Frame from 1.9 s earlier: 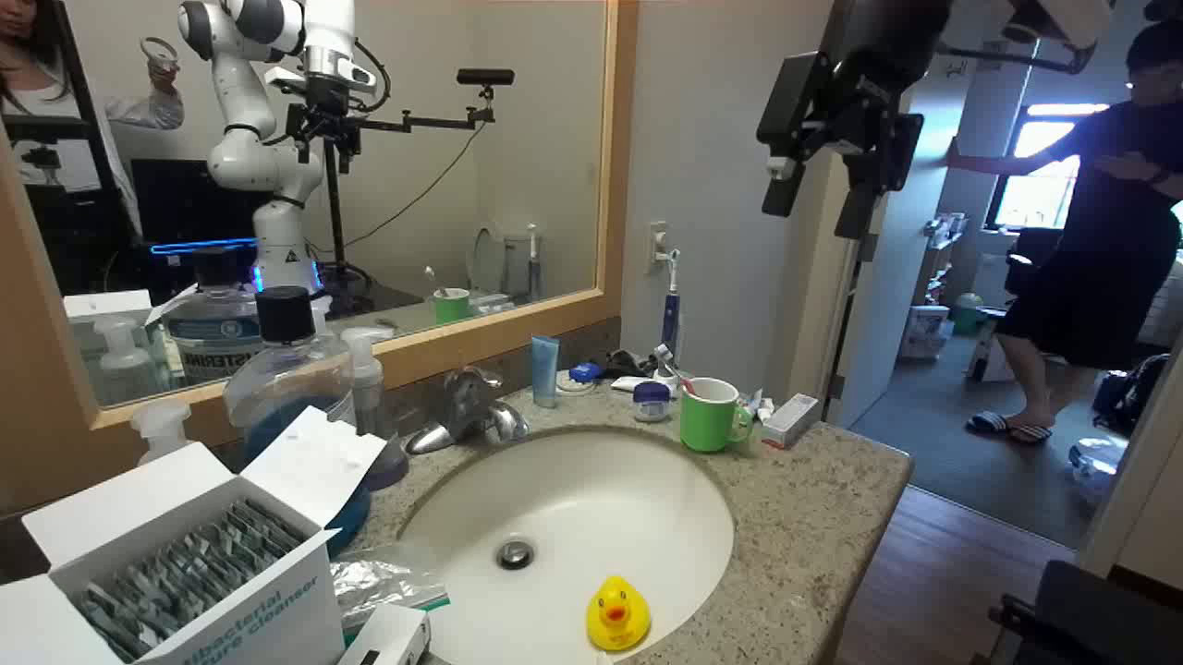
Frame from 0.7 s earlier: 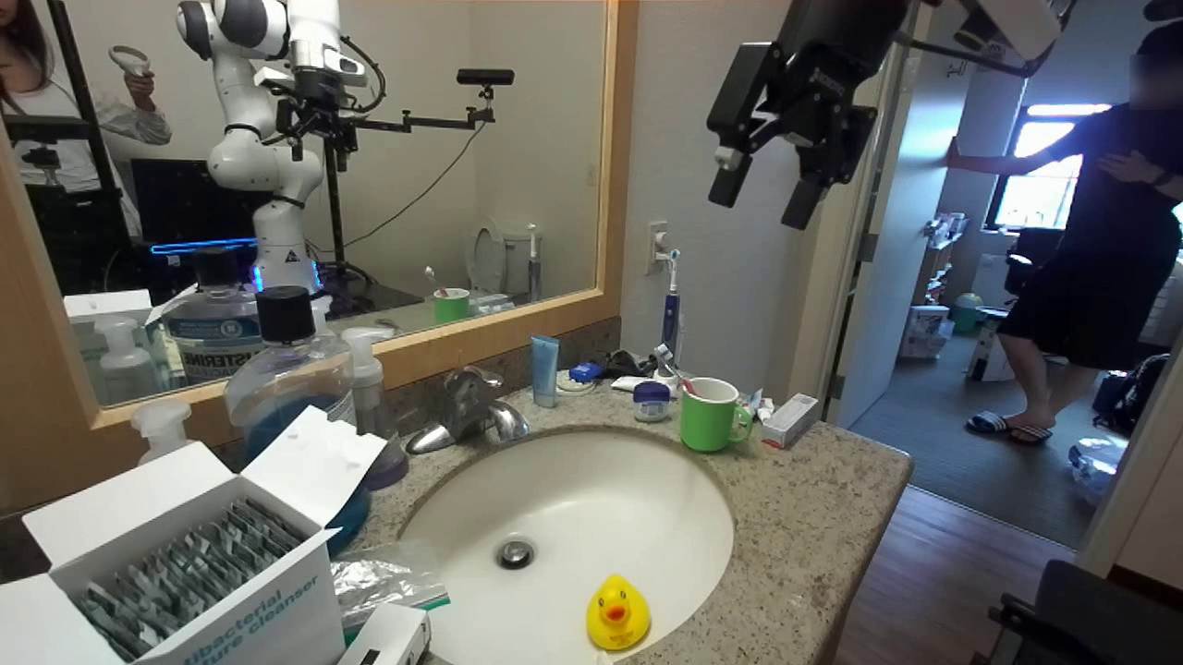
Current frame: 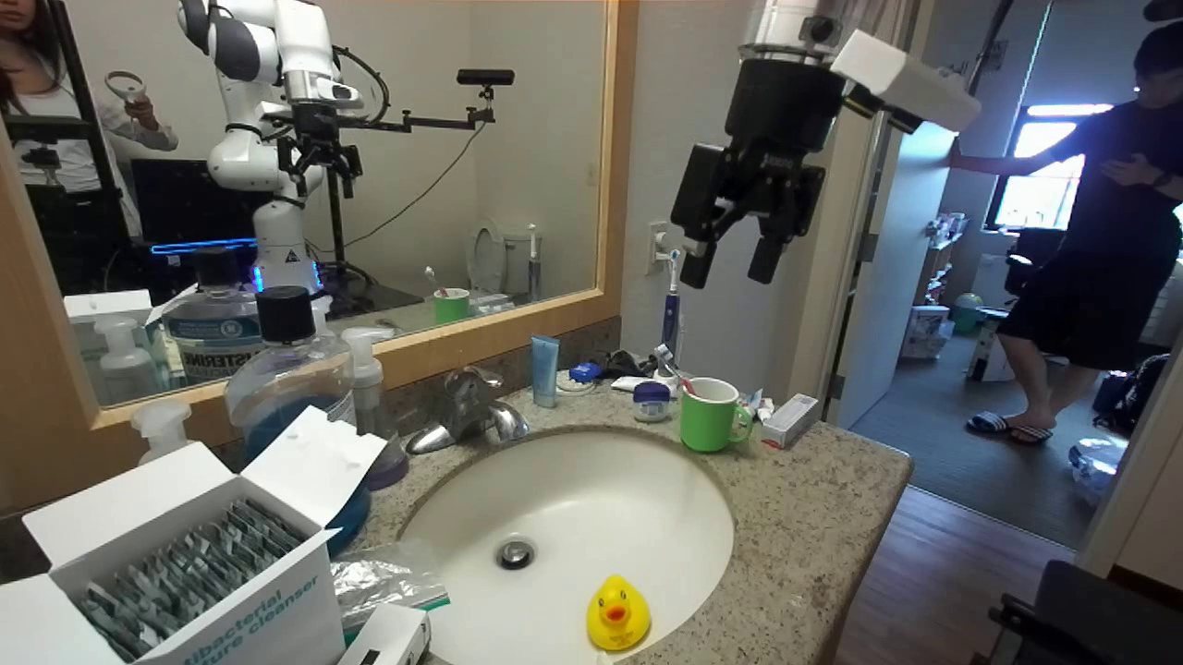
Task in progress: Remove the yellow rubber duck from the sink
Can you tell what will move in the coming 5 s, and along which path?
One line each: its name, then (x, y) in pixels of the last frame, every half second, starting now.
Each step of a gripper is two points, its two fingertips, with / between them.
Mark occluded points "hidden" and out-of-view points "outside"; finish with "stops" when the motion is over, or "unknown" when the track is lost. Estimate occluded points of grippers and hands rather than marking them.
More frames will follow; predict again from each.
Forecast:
gripper: (754, 279)/(694, 283) (734, 315)/(678, 331) (701, 333)/(644, 351) (693, 381)/(637, 405) (678, 421)/(621, 448) (669, 459)/(613, 490) (675, 490)/(620, 526) (674, 490)/(619, 527) (649, 498)/(591, 537) (649, 530)/(591, 575) (664, 558)/(609, 604)

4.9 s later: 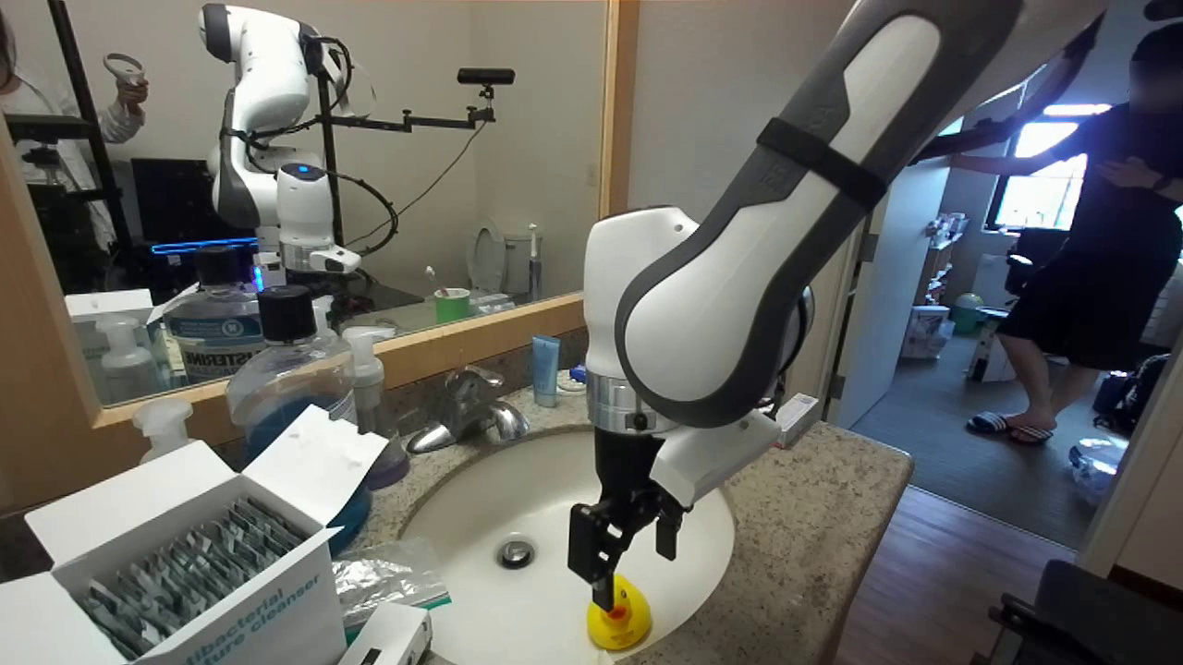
yellow rubber duck: (617, 615) (617, 615) (617, 615) (617, 615) (617, 615) (616, 614) (616, 614) (613, 611) (609, 600) (601, 592) (599, 574)
gripper: (664, 555)/(608, 601) (659, 568)/(603, 614) (659, 571)/(604, 615) (646, 572)/(591, 615) (640, 579)/(583, 621) (649, 584)/(595, 622) (635, 599)/(609, 617) (623, 604)/(612, 612) (622, 592)/(612, 600) (610, 585)/(599, 594) (610, 574)/(600, 582)

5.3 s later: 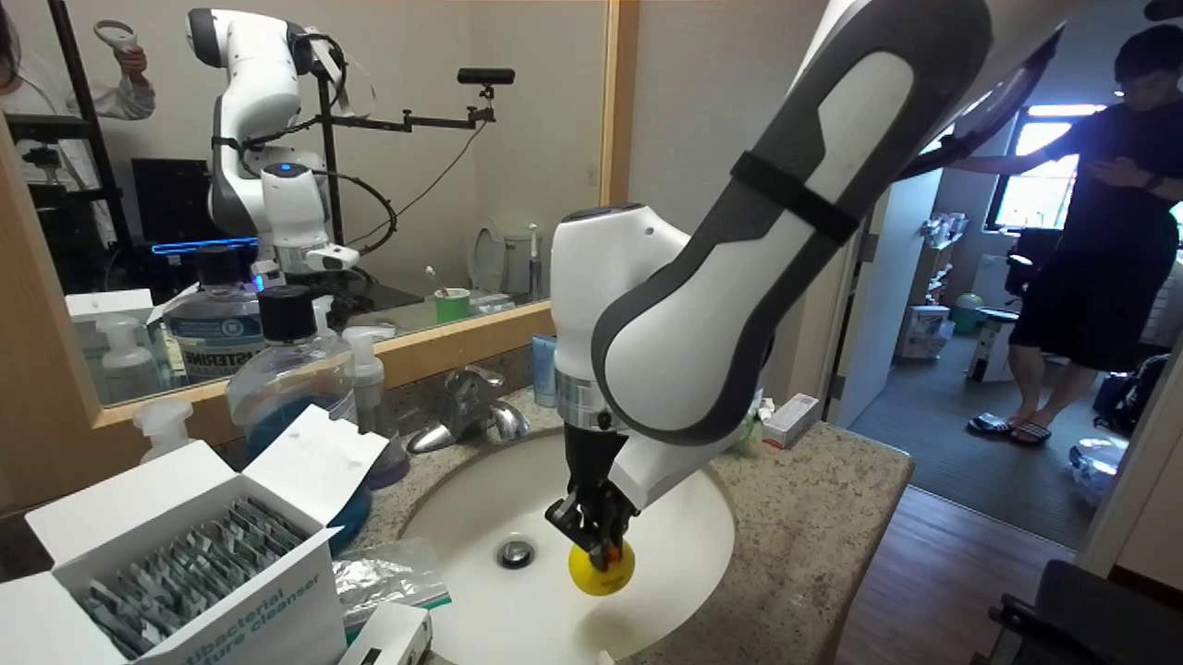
yellow rubber duck: (601, 560) (635, 562) (669, 565) (700, 579) (726, 591) (732, 594) (742, 599) stops
gripper: (612, 554)/(602, 562) (627, 529)/(616, 538) (685, 560)/(674, 570) (718, 571)/(707, 581) (744, 587)/(733, 597) (747, 587)/(735, 598) (764, 597)/(753, 607) (765, 597)/(754, 607) (764, 597)/(752, 608) (762, 597)/(751, 607) (781, 590)/(741, 625)

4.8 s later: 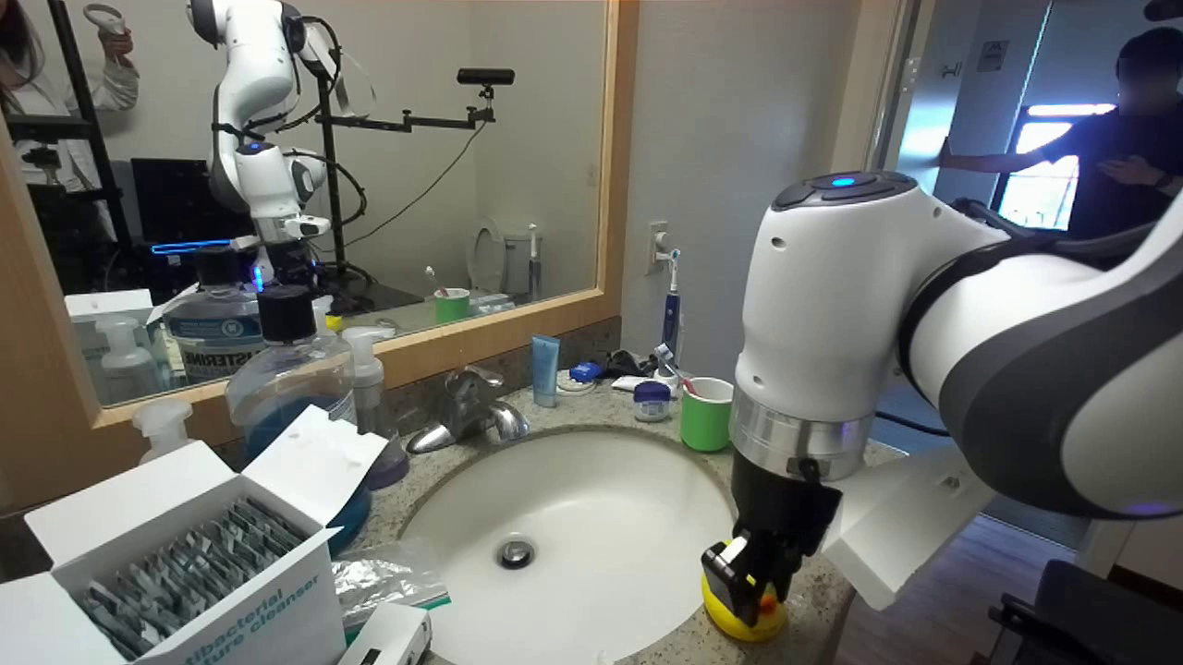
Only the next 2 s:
gripper: (770, 592)/(745, 615) (795, 588)/(736, 640) (771, 562)/(707, 613) (737, 501)/(665, 546) (733, 456)/(659, 499)

